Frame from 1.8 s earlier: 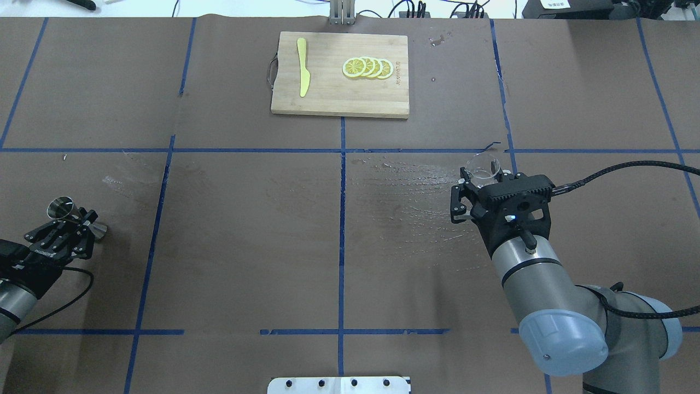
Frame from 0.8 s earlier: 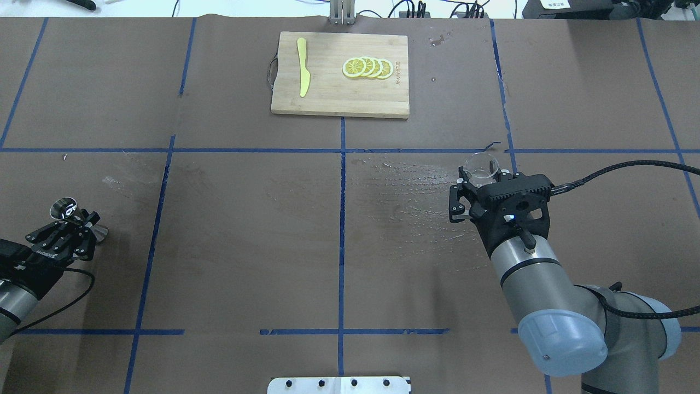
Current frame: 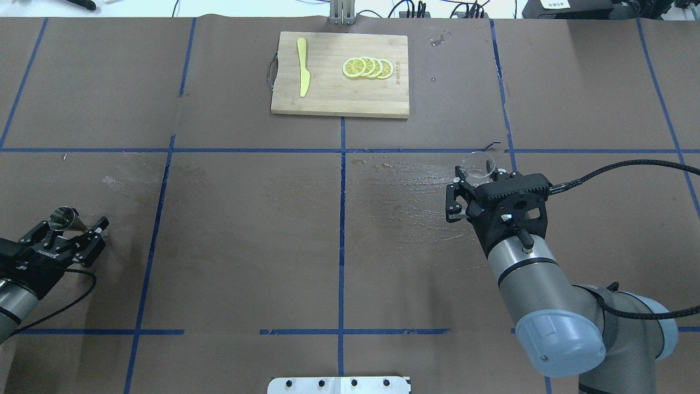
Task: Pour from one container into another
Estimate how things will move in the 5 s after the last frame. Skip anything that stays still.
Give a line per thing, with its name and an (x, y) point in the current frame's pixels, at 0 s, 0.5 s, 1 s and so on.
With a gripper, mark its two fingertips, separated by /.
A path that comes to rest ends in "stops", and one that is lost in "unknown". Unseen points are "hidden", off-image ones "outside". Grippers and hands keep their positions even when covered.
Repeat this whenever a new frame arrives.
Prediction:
small clear glass: (477, 169) (474, 169) (474, 170) (474, 171) (480, 176) (495, 185) (516, 197) (542, 211) (542, 224) (543, 234) (544, 236)
robot's left gripper: (83, 209)/(111, 217) (82, 211)/(110, 220) (77, 231)/(103, 243) (68, 247)/(91, 262) (29, 253)/(52, 269) outside outside outside outside stops
robot's right gripper: (459, 169)/(487, 163) (457, 168)/(484, 162) (457, 168)/(484, 163) (458, 170)/(485, 164) (462, 175)/(488, 170) (479, 185)/(504, 183) (492, 189)/(516, 189) (527, 201)/(549, 202) (528, 218)/(549, 217) (525, 227)/(546, 226) (526, 228)/(548, 227)

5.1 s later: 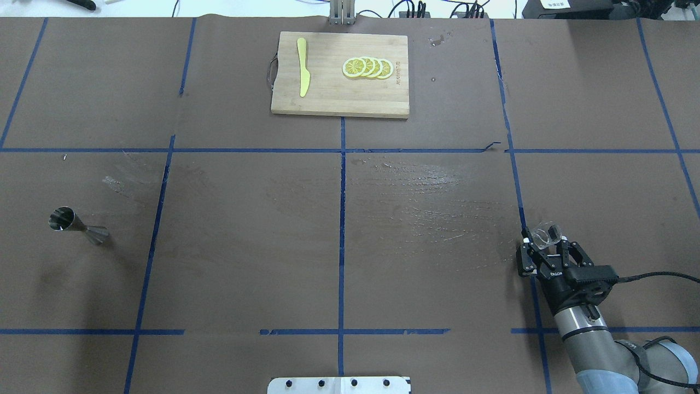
robot's right gripper: (526, 228)/(548, 227) (520, 232)/(559, 230) (519, 231)/(559, 229) (532, 229)/(574, 224) (554, 199)/(598, 191) (623, 156)/(666, 147) outside outside outside outside outside

